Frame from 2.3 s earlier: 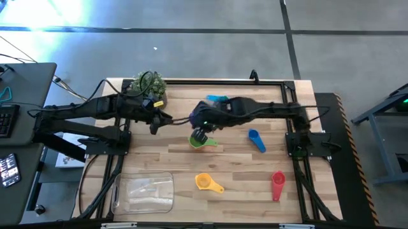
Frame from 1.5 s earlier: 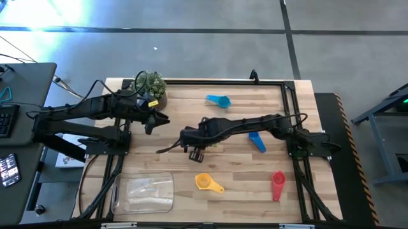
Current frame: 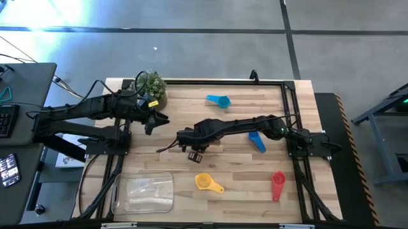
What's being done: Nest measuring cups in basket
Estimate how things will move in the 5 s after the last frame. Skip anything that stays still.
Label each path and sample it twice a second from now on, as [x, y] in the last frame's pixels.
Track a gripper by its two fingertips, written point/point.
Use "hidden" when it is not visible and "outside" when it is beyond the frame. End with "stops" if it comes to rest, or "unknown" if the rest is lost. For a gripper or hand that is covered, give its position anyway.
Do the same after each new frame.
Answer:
robot's right gripper: [198, 146]/[200, 142] [197, 137]/[199, 133] [199, 143]/[201, 139] [199, 141]/[202, 137] [202, 148]/[205, 144] [217, 152]/[219, 148] [232, 154]/[234, 151] [219, 164]/[221, 160] [208, 166]/[210, 161] [206, 170]/[207, 165] [208, 177]/[209, 171]

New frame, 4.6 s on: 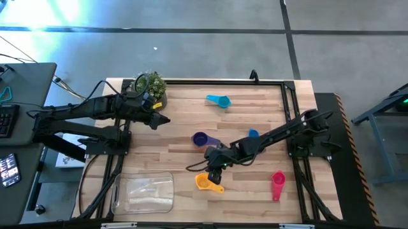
yellow measuring cup: [208, 183] [208, 183] [208, 183] [212, 183] [211, 174] [209, 149] [207, 129] [205, 134] [203, 140] stops
robot's right gripper: [206, 171]/[207, 166] [208, 177]/[209, 172] [207, 179]/[209, 174] [208, 177]/[209, 177] [207, 169]/[207, 169] [206, 143]/[206, 143] [205, 118]/[205, 118] [202, 127]/[202, 127] [200, 134]/[200, 134] stops

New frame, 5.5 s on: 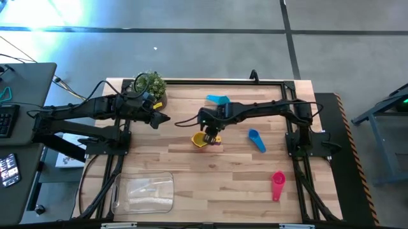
robot's left gripper: [168, 117]/[170, 118] [167, 117]/[170, 118] [167, 117]/[170, 119] [167, 117]/[170, 119] [167, 116]/[169, 119] [170, 114]/[171, 118] [173, 101]/[174, 106] [171, 97]/[173, 103] [167, 90]/[170, 95] stops
robot's right gripper: [208, 131]/[210, 127] [214, 132]/[216, 129] [213, 136]/[215, 132] [214, 137]/[215, 133] [212, 130]/[215, 127] [216, 107]/[220, 104] [224, 87]/[229, 85] [229, 82]/[234, 81] [226, 91]/[231, 89] [227, 99]/[231, 96] [227, 102]/[231, 99]

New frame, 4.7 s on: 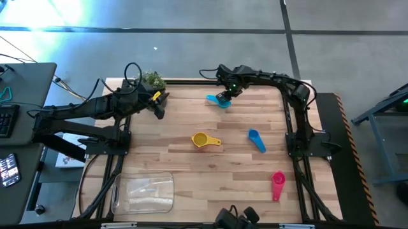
teal measuring cup: [220, 101] [220, 101] [221, 102] [214, 104] [207, 105] [204, 119] [204, 139] [214, 163] [220, 173] stops
robot's left gripper: [165, 89]/[169, 93] [165, 89]/[169, 92] [165, 89]/[169, 93] [165, 91]/[168, 95] [166, 93]/[169, 97] [168, 100]/[170, 105] [169, 103]/[171, 106] [171, 112]/[173, 114] [171, 122]/[173, 123] [178, 134]/[180, 136] [187, 141]/[188, 143]
robot's right gripper: [227, 100]/[231, 97] [228, 101]/[230, 99] [229, 100]/[229, 100] [225, 102]/[225, 102] [219, 104]/[219, 104] [210, 107]/[210, 107] [210, 131]/[210, 131] [215, 152]/[215, 152] [219, 162]/[219, 162] stops

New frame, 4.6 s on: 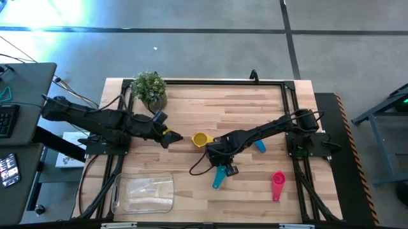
robot's left gripper: [181, 136]/[183, 138] [186, 141]/[188, 143] [187, 141]/[188, 143] [187, 140]/[188, 143] [187, 139]/[188, 141] [187, 137]/[189, 140] [194, 141]/[196, 143] [214, 139]/[215, 140] [223, 148]/[227, 149] [223, 164]/[227, 165] [215, 166]/[220, 167]
robot's right gripper: [221, 162]/[221, 162] [222, 163]/[222, 163] [222, 165]/[220, 162] [223, 164]/[222, 159] [219, 150]/[219, 145] [221, 125]/[222, 119] [255, 99]/[258, 94] [271, 105]/[274, 101] [275, 110]/[278, 105] stops

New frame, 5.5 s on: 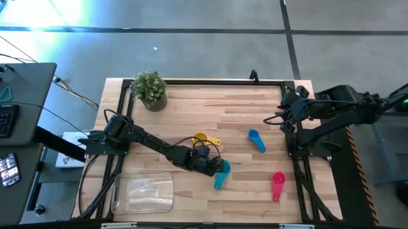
teal measuring cup: [222, 174] [222, 174] [222, 174] [222, 174] [221, 173] [221, 172] [222, 170] [211, 164] [195, 145] [186, 128] [180, 123]
robot's left gripper: [213, 166]/[217, 167] [214, 167]/[218, 167] [214, 165]/[219, 165] [215, 166]/[219, 166] [216, 167]/[220, 167] [219, 169]/[219, 169] [223, 166]/[223, 166] [208, 156]/[208, 156] [192, 136]/[193, 136] [182, 120]/[183, 120] [179, 112]/[179, 112]
robot's right gripper: [275, 113]/[277, 108] [275, 113]/[277, 108] [275, 113]/[277, 108] [275, 113]/[277, 108] [275, 113]/[277, 108] [275, 113]/[277, 108] [275, 113]/[277, 108] [266, 113]/[268, 108] [247, 106]/[250, 101] [233, 109]/[236, 105] [222, 124]/[225, 120]

